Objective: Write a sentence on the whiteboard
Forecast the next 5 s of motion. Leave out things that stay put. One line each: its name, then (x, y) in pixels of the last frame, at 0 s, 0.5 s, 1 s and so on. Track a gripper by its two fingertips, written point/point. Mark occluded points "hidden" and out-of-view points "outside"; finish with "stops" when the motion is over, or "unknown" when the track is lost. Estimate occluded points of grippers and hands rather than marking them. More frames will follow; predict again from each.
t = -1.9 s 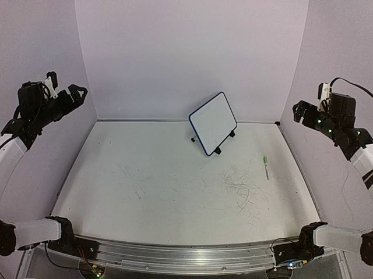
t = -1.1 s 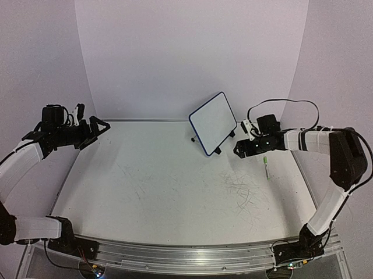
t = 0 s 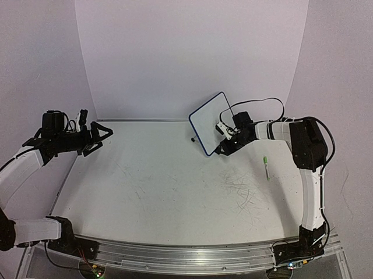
blue-framed whiteboard: (213, 123) (213, 123) (212, 129) (207, 140) (195, 154) (192, 158) stops
left gripper: (102, 144)/(113, 133) (101, 143)/(112, 131) (102, 145)/(113, 133) (105, 150)/(116, 138) (114, 157)/(126, 146) (115, 155)/(128, 143) (115, 153)/(128, 142) (114, 151)/(126, 139) (113, 143)/(125, 131) (114, 138)/(126, 126) (115, 134)/(127, 122)
right gripper: (221, 153)/(217, 149) (217, 153)/(215, 151) (213, 161)/(210, 158) (201, 175)/(198, 172) (188, 192)/(184, 191) (187, 197)/(182, 196) (186, 197)/(181, 196) (185, 196)/(180, 195) (208, 179)/(204, 168) (231, 173)/(225, 165) (253, 168)/(247, 165)

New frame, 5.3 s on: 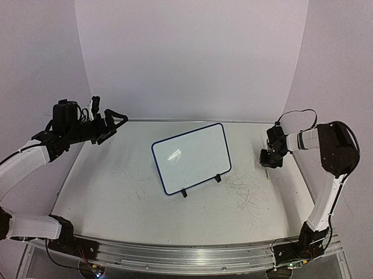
white marker pen: (267, 169) (268, 167) (238, 167) (217, 168) (214, 167) (211, 172) (208, 178) (210, 174) (211, 169) stops
green marker cap: hidden hidden hidden (206, 158) (202, 157) (187, 143) (171, 127) hidden hidden hidden hidden
left gripper: (116, 131)/(128, 119) (136, 125)/(147, 114) (173, 142)/(184, 134) (198, 157)/(209, 152) (203, 158)/(207, 154) (190, 144)/(192, 141) (175, 128)/(177, 125) (145, 152)/(147, 149) (125, 180)/(128, 177) (132, 186)/(135, 183) (133, 187)/(137, 186)
right gripper: (269, 165)/(261, 164) (268, 163)/(265, 163) (235, 164)/(233, 162) (211, 165)/(210, 162) (208, 164)/(207, 161) (205, 170)/(205, 167) (203, 177)/(203, 174) (205, 172)/(205, 169) (206, 167)/(207, 164) stops

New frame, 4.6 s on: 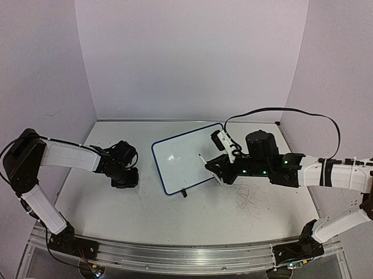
white marker pen: (211, 170) (211, 171) (206, 175) (200, 180) (200, 181) (199, 182) (200, 182) (191, 147) (195, 116) (202, 116) (202, 120)
left gripper: (133, 186)/(136, 184) (132, 188)/(138, 186) (149, 176)/(157, 173) (166, 165)/(177, 161) (182, 173)/(192, 169) (190, 177)/(194, 174) (190, 177)/(192, 173) (182, 144)/(184, 141) (183, 116)/(184, 113) (193, 116)/(193, 113) (195, 119)/(196, 116)
right gripper: (206, 167)/(206, 164) (206, 169)/(206, 165) (199, 173)/(200, 170) (193, 178)/(194, 175) (192, 180)/(193, 177) (191, 182)/(193, 178) (190, 183)/(196, 170) (210, 152)/(220, 143) (222, 119)/(232, 118) (213, 112)/(220, 116) (206, 116)/(214, 120)

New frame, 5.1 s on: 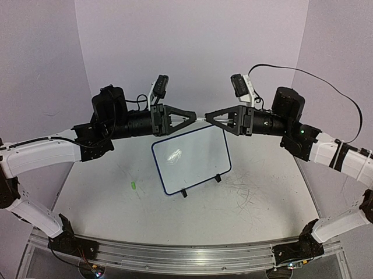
white marker pen: (202, 120) (203, 113) (203, 113) (203, 110) (201, 113) (198, 106) (201, 107) (202, 105) (212, 113) (226, 123) (236, 129)
left gripper: (195, 119)/(196, 116) (192, 113)/(193, 110) (192, 113)/(193, 109) (190, 110)/(191, 107) (185, 115)/(186, 111) (182, 109)/(183, 106) (186, 110)/(186, 108) (186, 109)/(186, 106) (168, 112)/(175, 112) (145, 115)/(160, 119) (135, 130)/(152, 134)
right gripper: (205, 117)/(213, 121) (206, 113)/(213, 115) (205, 113)/(211, 115) (202, 110)/(207, 111) (199, 115)/(204, 111) (194, 113)/(200, 109) (190, 111)/(193, 107) (191, 107)/(192, 104) (201, 115)/(201, 112) (213, 126)/(214, 123) (222, 131)/(223, 129)

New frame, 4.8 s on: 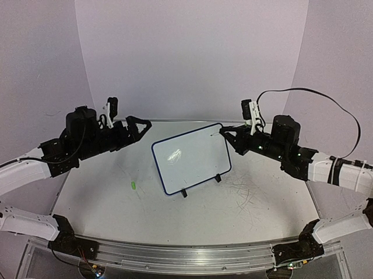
white marker pen: (234, 129) (240, 128) (245, 130) (245, 130) (246, 130) (244, 132) (238, 135) (216, 139) (196, 141) (185, 142) (179, 143)
left gripper: (132, 117)/(152, 124) (139, 149)/(154, 148) (149, 170)/(159, 166) (155, 163)/(159, 160) (159, 159)/(159, 156) stops
right gripper: (220, 132)/(221, 129) (226, 131)/(227, 128) (230, 132)/(231, 130) (231, 133)/(232, 130) (231, 133)/(233, 131) (230, 135)/(231, 132) (224, 138)/(225, 136) (203, 145)/(204, 142) (182, 147)/(183, 145) (172, 148)/(173, 145) (166, 149)/(167, 147)

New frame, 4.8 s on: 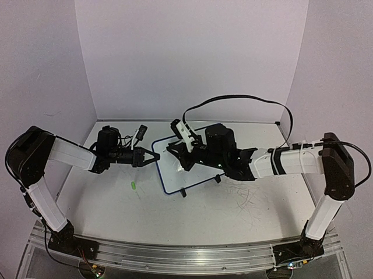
white marker pen: (180, 144) (177, 143) (175, 142) (175, 144) stops
right gripper: (167, 149)/(168, 147) (164, 148)/(165, 146) (162, 148)/(163, 146) stops

